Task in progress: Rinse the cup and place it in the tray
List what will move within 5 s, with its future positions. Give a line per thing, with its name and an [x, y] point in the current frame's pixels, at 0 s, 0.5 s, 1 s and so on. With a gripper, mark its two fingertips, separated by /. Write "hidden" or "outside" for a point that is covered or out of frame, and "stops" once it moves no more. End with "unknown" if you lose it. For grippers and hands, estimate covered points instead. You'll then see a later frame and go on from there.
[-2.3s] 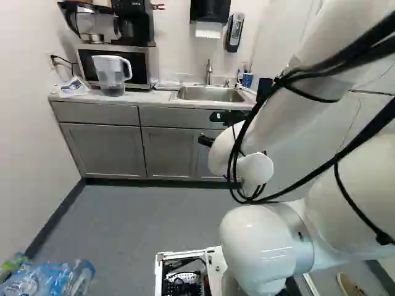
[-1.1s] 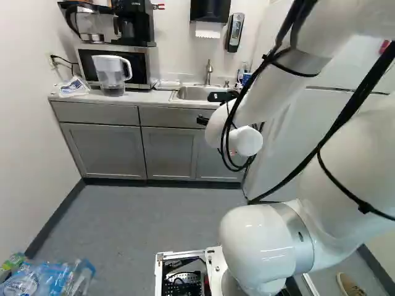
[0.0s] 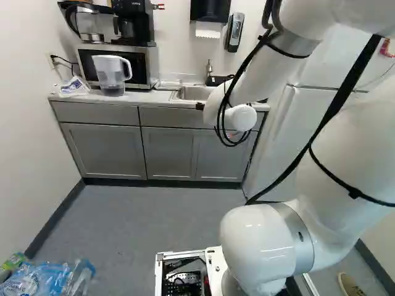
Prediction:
gripper: [197, 105]/[228, 108] [197, 101]/[227, 103] [197, 97]/[228, 99] [197, 92]/[228, 94] [197, 87]/[228, 89] [197, 82]/[228, 84] [197, 76]/[228, 78] [197, 69]/[228, 71] [198, 63]/[229, 64] [198, 56]/[229, 57] [199, 49]/[230, 50]

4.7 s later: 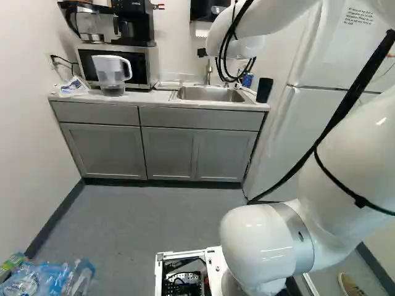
faucet handle: [209, 63] [209, 63] [209, 63] [211, 63] [213, 64] [210, 64] [203, 64] [195, 65] stops
dark navy cup: [264, 90] [264, 90] [267, 91] [274, 94] [280, 98] [282, 100] [279, 101] [275, 102] [274, 103] [277, 105] [280, 106]

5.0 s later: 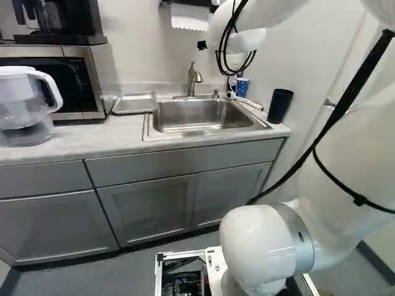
gripper: [199, 46]/[229, 47] [197, 48]/[226, 49] [194, 55]/[220, 56] [193, 56]/[217, 57] [192, 57]/[215, 58] [191, 59]/[214, 60] [190, 61]/[213, 62] [190, 62]/[212, 63] [190, 62]/[212, 62] [191, 60]/[212, 61] [190, 57]/[211, 59]

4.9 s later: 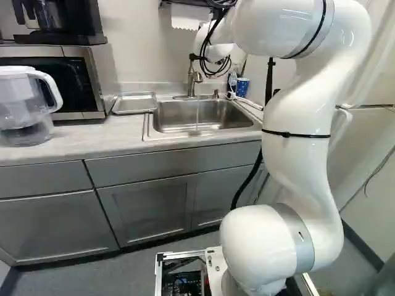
gripper: [191, 57]/[211, 59] [189, 57]/[211, 59] [187, 60]/[211, 61] [187, 65]/[212, 65] [188, 74]/[215, 74] [191, 79]/[220, 79] [195, 82]/[225, 83] [201, 84]/[232, 84] [211, 84]/[242, 85] [217, 85]/[248, 86] [218, 87]/[250, 87]

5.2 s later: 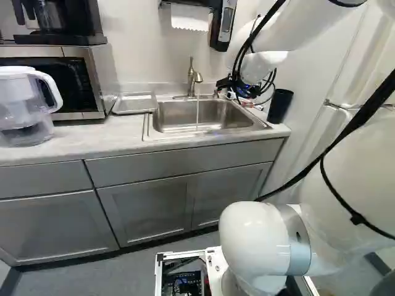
gripper: [218, 88]/[251, 88] [220, 90]/[254, 91] [226, 92]/[259, 93] [231, 93]/[264, 94] [236, 94]/[269, 96] [240, 94]/[270, 96] [242, 96]/[272, 97] [246, 99]/[277, 100] [253, 102]/[284, 103] [258, 103]/[288, 104] [261, 103]/[291, 104]

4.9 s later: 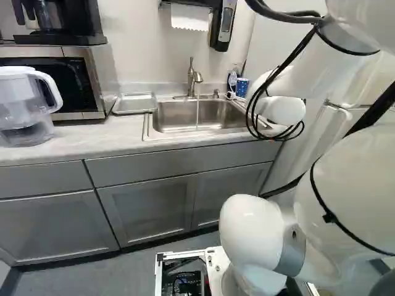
dark navy cup: [280, 106] [280, 106] [280, 106] [279, 106] [276, 105] [273, 104] stops
gripper: [260, 103]/[291, 104] [261, 102]/[291, 103] [262, 101]/[291, 102] [260, 99]/[288, 101] [258, 98]/[286, 100] [256, 98]/[284, 100] stops

